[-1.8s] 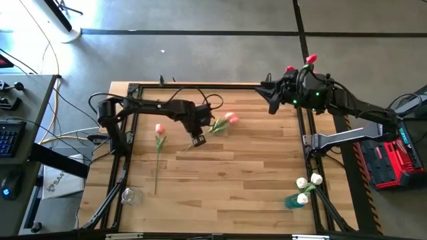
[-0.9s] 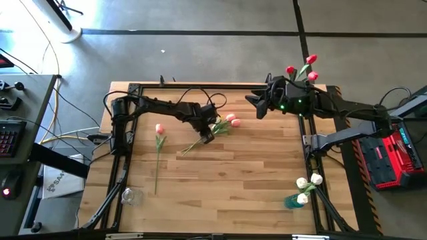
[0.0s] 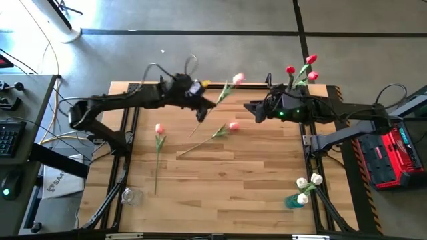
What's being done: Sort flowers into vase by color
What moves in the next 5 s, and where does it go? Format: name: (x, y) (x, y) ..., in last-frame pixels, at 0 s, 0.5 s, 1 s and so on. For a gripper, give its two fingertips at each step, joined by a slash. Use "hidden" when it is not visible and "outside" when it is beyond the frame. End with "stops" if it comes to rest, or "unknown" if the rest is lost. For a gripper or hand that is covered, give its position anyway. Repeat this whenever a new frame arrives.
pink tulip: (219, 101) (221, 108) (224, 114) (225, 119) (225, 119) (213, 111) (185, 120) (156, 148) (137, 170) (125, 185) (133, 190)
robot's left gripper: (215, 106)/(215, 106) (221, 111)/(221, 111) (220, 118)/(220, 120) (223, 116)/(221, 123) (228, 117)/(228, 119) (221, 113)/(221, 113) (188, 114)/(188, 114) (160, 146)/(160, 146) (132, 176)/(132, 176) (130, 187)/(130, 187) (133, 186)/(128, 190)
robot's right gripper: (244, 105)/(250, 103) (224, 102)/(229, 95) (225, 107)/(225, 107) (223, 113)/(223, 113) (223, 115)/(223, 115) (230, 99)/(233, 92) (238, 86)/(242, 78) (225, 104)/(227, 97) (224, 114)/(228, 109) (224, 112)/(228, 108) (220, 118)/(224, 115)

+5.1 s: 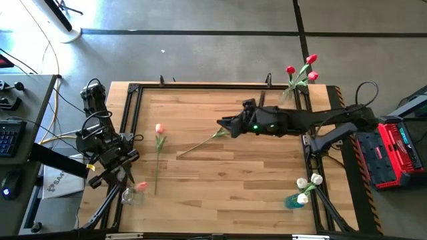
pink tulip: (159, 155) (159, 155) (159, 155) (159, 155) (159, 155) (159, 155) (158, 155) (158, 151) (155, 140) (140, 145) (134, 163)
robot's left gripper: (134, 185)/(127, 190) (145, 156)/(142, 161) (148, 139)/(149, 140) (152, 142)/(153, 144) (159, 139)/(162, 141) (154, 138)/(161, 141) (158, 140)/(164, 142) (164, 139)/(164, 139) (168, 132)/(168, 132) (140, 142)/(140, 142) (130, 173)/(130, 173)
robot's right gripper: (218, 120)/(222, 118) (212, 129)/(217, 128) (218, 128)/(224, 126) (218, 122)/(224, 119) (218, 120)/(223, 116) (219, 119)/(224, 115) (219, 120)/(224, 115) (220, 121)/(225, 116) (219, 127)/(224, 123) (219, 135)/(225, 132) (218, 139)/(225, 137)

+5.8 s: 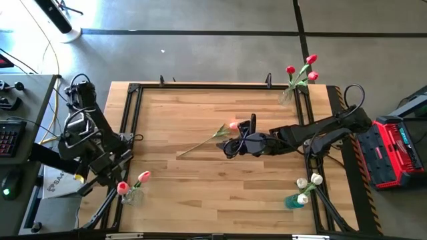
pink tulip: (125, 191) (131, 196) (137, 190) stops
robot's left gripper: (127, 193)/(127, 193) (134, 198)/(134, 198) (135, 185)/(129, 191) (139, 151)/(136, 156) (157, 137)/(157, 142) (180, 131)/(181, 136) (203, 128)/(204, 132) (211, 134)/(213, 138) (212, 139)/(213, 143) (211, 140)/(211, 141) (210, 142)/(210, 142)
robot's right gripper: (217, 144)/(223, 142) (216, 143)/(221, 142) (216, 143)/(221, 142) (216, 143)/(221, 142) (222, 141)/(228, 139) (229, 141)/(236, 138) (247, 147)/(255, 144) (249, 152)/(257, 150) stops

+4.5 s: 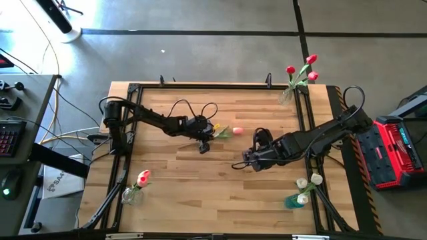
pink tulip: (213, 137) (211, 139) (204, 133) (197, 127) (195, 127) (199, 139) (202, 141) (208, 135) (209, 129) (208, 127) (196, 129)
robot's left gripper: (211, 140)/(211, 141) (210, 142)/(210, 142) (203, 137)/(203, 137) (196, 135)/(196, 135) (193, 133)/(193, 133) (194, 147)/(194, 147) (200, 148)/(200, 148) (205, 136)/(204, 141) (208, 129)/(208, 136) (214, 127)/(214, 128) (204, 131)/(204, 131)
robot's right gripper: (249, 152)/(257, 150) (249, 151)/(257, 148) (249, 150)/(258, 147) (228, 147)/(235, 143) (213, 140)/(217, 132) (208, 141)/(209, 130) (208, 136)/(208, 134) (210, 129)/(210, 129) (210, 116)/(210, 116) (211, 117)/(211, 117) (209, 118)/(213, 112)

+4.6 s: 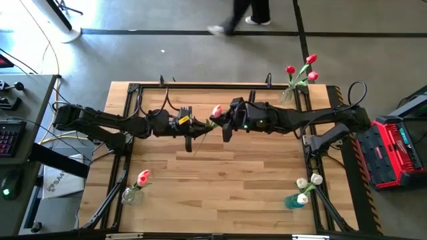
pink tulip: (208, 127) (193, 130) (148, 136) (129, 154) (109, 173) (114, 189) (116, 196) (120, 197) (125, 197) (124, 201) (122, 203)
robot's left gripper: (213, 128)/(213, 128) (197, 133)/(197, 133) (159, 139)/(159, 139) (138, 158)/(138, 158) (113, 178)/(113, 178) (115, 194)/(115, 194) (114, 199)/(114, 199) (120, 202)/(120, 202) (122, 194)/(117, 197) (124, 174)/(116, 179) (138, 140)/(136, 143)
robot's right gripper: (211, 118)/(211, 117) (210, 116)/(214, 110) (214, 121)/(220, 117) (226, 129)/(233, 126) (227, 129)/(234, 127) (227, 129)/(234, 127) (227, 129)/(233, 128) (226, 132)/(232, 130) (224, 134)/(230, 132) (224, 134)/(230, 133) (231, 129)/(234, 126)

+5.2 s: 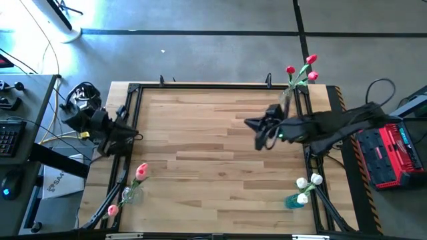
robot's left gripper: (139, 134)/(138, 134) (142, 127)/(142, 127) (149, 135)/(149, 135) (165, 136)/(165, 136) (169, 127)/(169, 127) (170, 129)/(170, 129) (167, 128)/(167, 128) (167, 127)/(167, 127) (167, 128)/(167, 128) (168, 130)/(168, 130) (169, 133)/(169, 133)
robot's right gripper: (244, 121)/(244, 121) (268, 117)/(268, 117) (271, 121)/(271, 121) (266, 127)/(266, 127) (276, 121)/(276, 121) (276, 122)/(276, 122) (277, 118)/(277, 118) (273, 123)/(273, 123) (274, 122)/(274, 122) (272, 125)/(272, 125) (271, 127)/(271, 127)

